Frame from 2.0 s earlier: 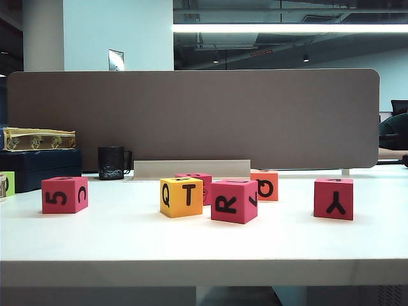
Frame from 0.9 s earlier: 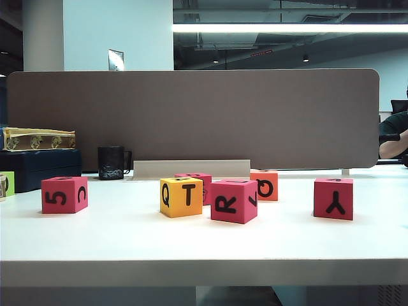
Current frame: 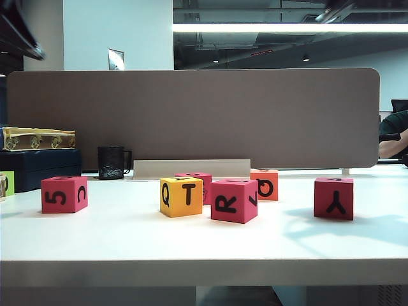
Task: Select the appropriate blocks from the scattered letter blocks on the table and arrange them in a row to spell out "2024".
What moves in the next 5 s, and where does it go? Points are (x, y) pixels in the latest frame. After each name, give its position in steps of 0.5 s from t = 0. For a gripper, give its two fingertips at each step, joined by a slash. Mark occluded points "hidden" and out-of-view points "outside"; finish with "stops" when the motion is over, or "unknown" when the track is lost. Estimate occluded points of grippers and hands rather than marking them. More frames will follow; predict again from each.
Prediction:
robot's left gripper: (44, 61)/(45, 60) (54, 70)/(55, 70) (69, 53)/(70, 53) (63, 75)/(64, 74) (70, 117)/(71, 116) (78, 128)/(82, 127) (68, 136)/(89, 133) (59, 161)/(90, 155) (56, 163)/(92, 158) (43, 173)/(83, 169) (45, 197)/(85, 192)
robot's right gripper: (318, 27)/(319, 27) (291, 68)/(292, 68) (274, 53)/(275, 54) (283, 60)/(284, 60) (275, 71)/(276, 71) (265, 70)/(266, 70) (240, 72)/(240, 73) (239, 75)/(240, 76) (241, 77)/(242, 78) (236, 80)/(237, 80) (200, 71)/(201, 72)

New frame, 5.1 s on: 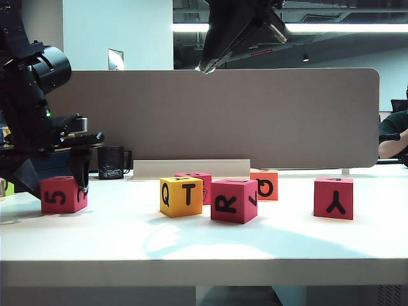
pink block marked 5: (65, 194) (73, 193) (98, 186) (117, 172) (122, 168) (131, 168) (131, 181) (131, 183) (131, 185) (131, 189) (131, 189)
robot's left gripper: (45, 198)/(85, 193) (51, 197)/(82, 194) (97, 186)/(124, 182) (110, 175)/(132, 171) (113, 174)/(134, 169) (123, 171)/(144, 165) (123, 186)/(144, 181) (121, 186)/(147, 179) (121, 186)/(152, 177) (115, 185)/(155, 174) (97, 134)/(136, 130)
robot's right gripper: (201, 72)/(202, 73) (202, 73)/(203, 73) (202, 73)/(203, 73) (205, 74)/(206, 75) (207, 76)/(208, 76) (209, 77)/(210, 77) (209, 77)/(210, 77) (210, 77)/(211, 78) (210, 78)/(211, 78) (213, 79)/(214, 79) (231, 90)/(232, 90)

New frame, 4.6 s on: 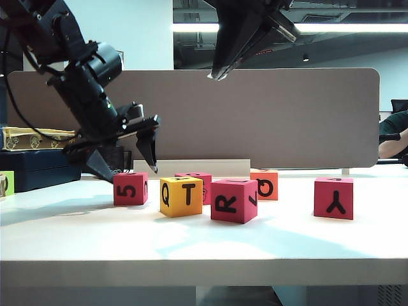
pink block with a small drawing: (194, 189) (194, 189) (194, 189) (194, 189) (194, 189) (194, 189) (192, 189) (181, 183) (170, 180) (172, 185) (170, 187)
robot's left gripper: (115, 181)/(155, 171) (97, 113)/(136, 109) (96, 38)/(117, 31) (90, 44)/(111, 37) (89, 30)/(111, 22) (91, 23)/(112, 15) stops
robot's right gripper: (213, 79)/(214, 79) (231, 97)/(232, 98) (210, 140)/(219, 140) (186, 141)/(217, 142) (173, 169)/(214, 173) (172, 176)/(211, 179) (176, 183)/(206, 185) (172, 179)/(192, 181) (160, 168)/(179, 171) (161, 180)/(181, 182) (150, 176)/(181, 181)

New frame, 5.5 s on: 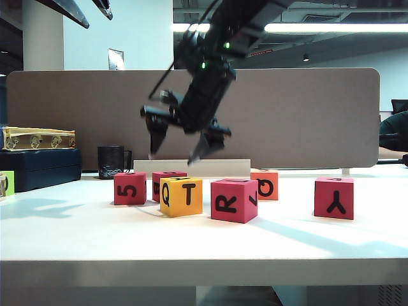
pink block with a small drawing: (170, 187) (170, 187) (170, 187) (169, 187) (162, 188) (156, 188) stops
robot's left gripper: (88, 26)/(110, 19) (87, 28)/(109, 21) (96, 25)/(100, 24) (96, 24)/(101, 23) stops
robot's right gripper: (150, 160)/(187, 167) (185, 144)/(195, 145) (196, 168)/(197, 168) (188, 184)/(188, 184) (174, 183)/(174, 184) (188, 170)/(189, 170) (213, 154)/(240, 154) (229, 161)/(265, 159) (248, 160)/(290, 160) (238, 166)/(281, 168) (239, 184)/(282, 185)

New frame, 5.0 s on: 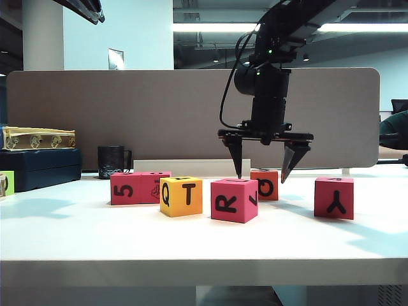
orange block marked Q: (263, 185) (256, 184) (245, 183) (212, 179) (201, 177) (201, 183) stops
robot's left gripper: (97, 23)/(103, 21) (97, 23)/(103, 21) (98, 21)/(103, 19) (98, 21)/(104, 19) (98, 21)/(103, 19) (98, 21)/(103, 19) (98, 21)/(103, 20) (97, 23)/(102, 21) (106, 21)/(111, 19) stops
robot's right gripper: (239, 183)/(282, 185) (243, 182)/(271, 183) (232, 179)/(257, 183) (195, 172)/(219, 179) (185, 170)/(212, 178) (186, 172)/(212, 180) (182, 169)/(212, 178) (231, 133)/(246, 137) (279, 137)/(279, 137) (296, 113)/(297, 113) (318, 74)/(318, 74)

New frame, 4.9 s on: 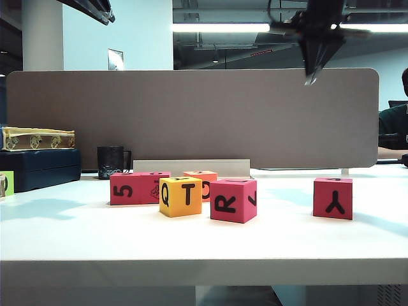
robot's left gripper: (108, 23)/(113, 21) (127, 23)/(131, 19) (197, 72)/(202, 69) (228, 107)/(233, 104) (245, 104)/(250, 101) (261, 125)/(284, 115) (289, 157)/(339, 147) (314, 174)/(370, 162) (312, 176)/(368, 167) (310, 162)/(365, 151) (308, 185)/(364, 177)
robot's right gripper: (310, 85)/(311, 85) (322, 52)/(323, 52) (326, 35)/(327, 36) outside outside outside outside outside outside outside outside

